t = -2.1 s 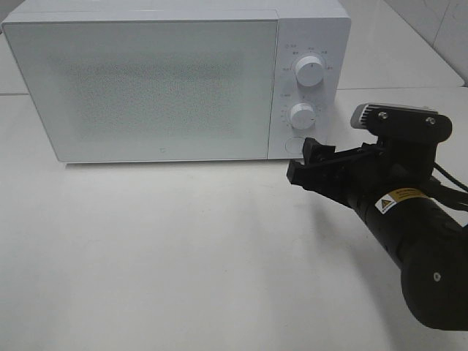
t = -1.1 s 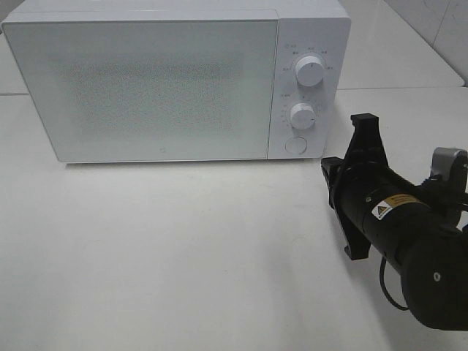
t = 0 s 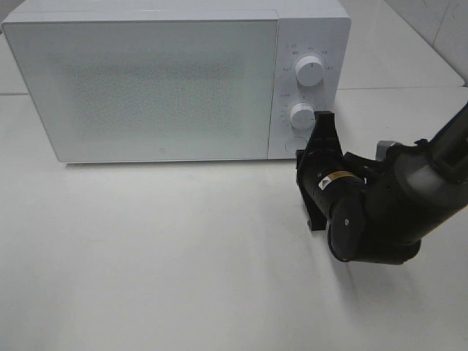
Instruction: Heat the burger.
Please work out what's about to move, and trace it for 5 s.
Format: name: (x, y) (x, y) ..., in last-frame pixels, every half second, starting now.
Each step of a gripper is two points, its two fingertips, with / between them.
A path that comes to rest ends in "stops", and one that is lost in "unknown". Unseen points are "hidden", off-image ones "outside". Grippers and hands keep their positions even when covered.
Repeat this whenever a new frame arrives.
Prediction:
white microwave door: (150, 90) (150, 90) (150, 90) (150, 90) (146, 97) (126, 135) (98, 151) (86, 157) stops
right gripper: (298, 151)/(298, 156) (292, 143)/(292, 148) (293, 142)/(293, 147) (291, 141)/(291, 146) (292, 141)/(292, 146) (292, 141)/(292, 146) (289, 142)/(289, 147) (294, 145)/(294, 150) (304, 152)/(304, 158) (306, 160)/(308, 165) (293, 159)/(296, 160)

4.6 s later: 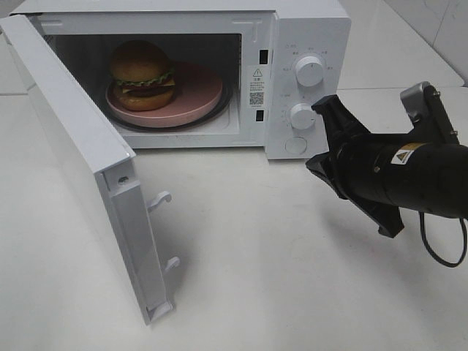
right gripper: (306, 162)/(308, 166) (290, 158)/(293, 158) (290, 146)/(294, 143) (312, 130)/(314, 124) (333, 130)/(333, 116) (343, 132)/(343, 108) (325, 137)/(325, 102) (294, 150)/(294, 115) (264, 151)/(264, 116) (231, 145)/(231, 112) (209, 139)/(209, 109)

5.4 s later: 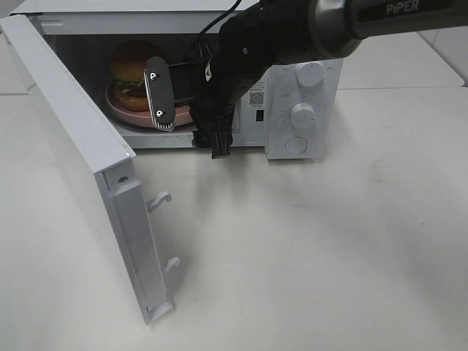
pink plate: (165, 95) (165, 95) (165, 95) (165, 97) (166, 94) (171, 100) (173, 107) (175, 115) (175, 118) (176, 120) (197, 131)
burger: (142, 76) (142, 76) (142, 76) (143, 77) (145, 76) (148, 82) (148, 90) (150, 97) (150, 99) (150, 99) (172, 107)
right gripper: (192, 135)/(192, 106) (181, 133)/(181, 105) (176, 131)/(176, 108) (171, 127)/(171, 115) (173, 121)/(173, 114) (178, 126)/(177, 120) (185, 135)/(183, 128) (191, 143)/(188, 136) (198, 145)/(195, 138) (206, 146)/(203, 140) (231, 160)/(228, 153)

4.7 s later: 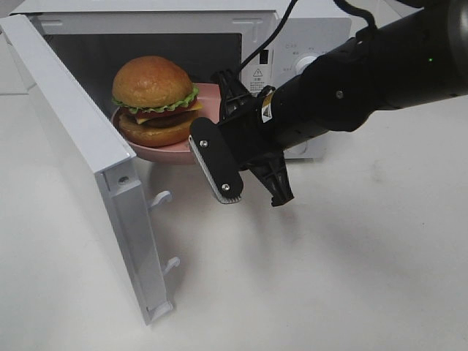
pink plate: (181, 124) (208, 135) (235, 146) (264, 154) (296, 159) (337, 165) (405, 160) (447, 143) (467, 132) hidden hidden
burger: (156, 102) (182, 111) (208, 119) (233, 123) (261, 126) (295, 128) (358, 117) (427, 103) (467, 95) hidden hidden
right gripper: (214, 151)/(211, 144) (243, 166)/(240, 159) (272, 183)/(269, 175) (306, 201)/(300, 190) (346, 217)/(336, 199) (386, 230)/(375, 208) (436, 225)/(428, 201) outside outside outside outside

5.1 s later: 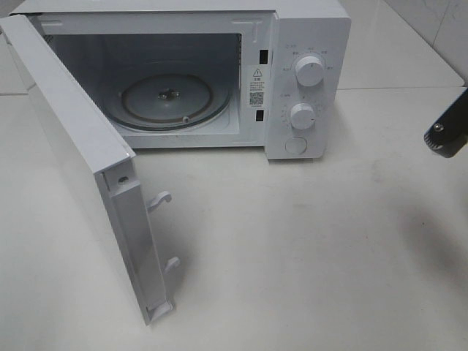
right gripper: outside outside outside (465, 252)/(467, 241) (461, 257)/(467, 244) (450, 263)/(465, 245) (436, 252)/(467, 228) (430, 243)/(465, 229) (467, 223)/(467, 211) outside outside

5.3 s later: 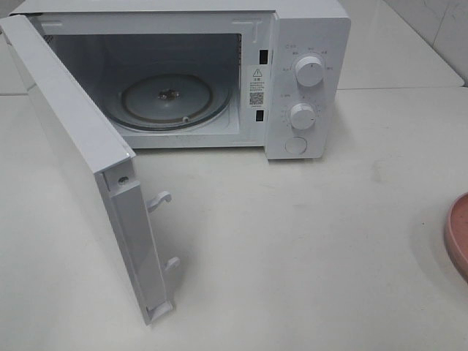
white microwave door: (86, 157) (86, 157) (86, 157) (86, 157) (86, 157) (86, 157) (86, 157) (93, 153) (108, 145) (122, 136) (130, 132)

